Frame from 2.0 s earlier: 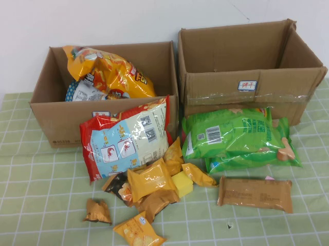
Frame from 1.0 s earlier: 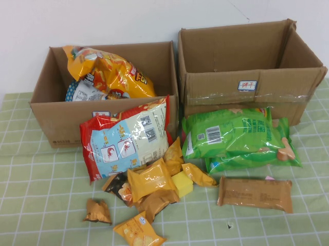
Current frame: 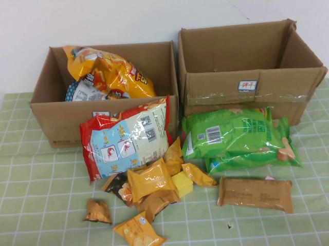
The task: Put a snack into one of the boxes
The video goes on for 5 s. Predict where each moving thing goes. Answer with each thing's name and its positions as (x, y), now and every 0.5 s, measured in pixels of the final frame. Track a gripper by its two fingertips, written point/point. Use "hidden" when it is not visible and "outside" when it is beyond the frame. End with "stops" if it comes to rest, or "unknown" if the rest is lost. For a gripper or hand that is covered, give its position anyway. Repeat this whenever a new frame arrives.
small golden-brown snack packet: (98, 212) (98, 212) (98, 212) (98, 212) (98, 212) (98, 212) (97, 212) (96, 211) (95, 217) (157, 107) (208, 39)
robot's left gripper: outside outside outside outside outside (42, 221)/(46, 221) (79, 203)/(100, 205) (85, 207)/(103, 209) (91, 216)/(97, 218) (152, 105)/(157, 106) (203, 18)/(215, 22)

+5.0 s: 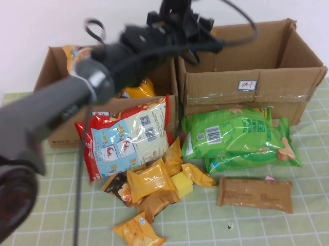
orange cracker packet: (139, 233) (139, 233) (139, 233) (139, 233) (139, 233) (139, 234) (138, 235) (155, 206) (222, 59) hidden hidden
robot's left gripper: (200, 20)/(215, 24) (217, 24)/(235, 30) (174, 101)/(175, 101) (140, 197)/(140, 197) (140, 235)/outside (131, 220)/outside (135, 229)/outside (152, 213)/(160, 223) (221, 53)/(232, 62) outside/(262, 16) (203, 27)/(209, 31)

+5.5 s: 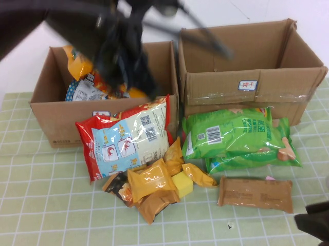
long brown snack bar: (256, 194) (256, 194) (256, 194) (258, 196) (264, 190) (246, 54) hidden hidden hidden hidden hidden
robot's left gripper: (139, 79)/(140, 79) (108, 186)/(109, 186) (102, 218)/(102, 218) (102, 218)/(103, 218) (108, 210)/(108, 211) (111, 206)/(111, 206) (117, 195)/(117, 195) (98, 163)/(98, 163) outside outside outside
robot's right gripper: (295, 223)/(305, 214) (264, 205)/(277, 185) (248, 198)/(256, 178) (246, 208)/(252, 191) (251, 193)/(253, 187) (230, 50)/(236, 43) (223, 10)/(236, 9) (216, 8)/(223, 8) (305, 0)/outside outside outside

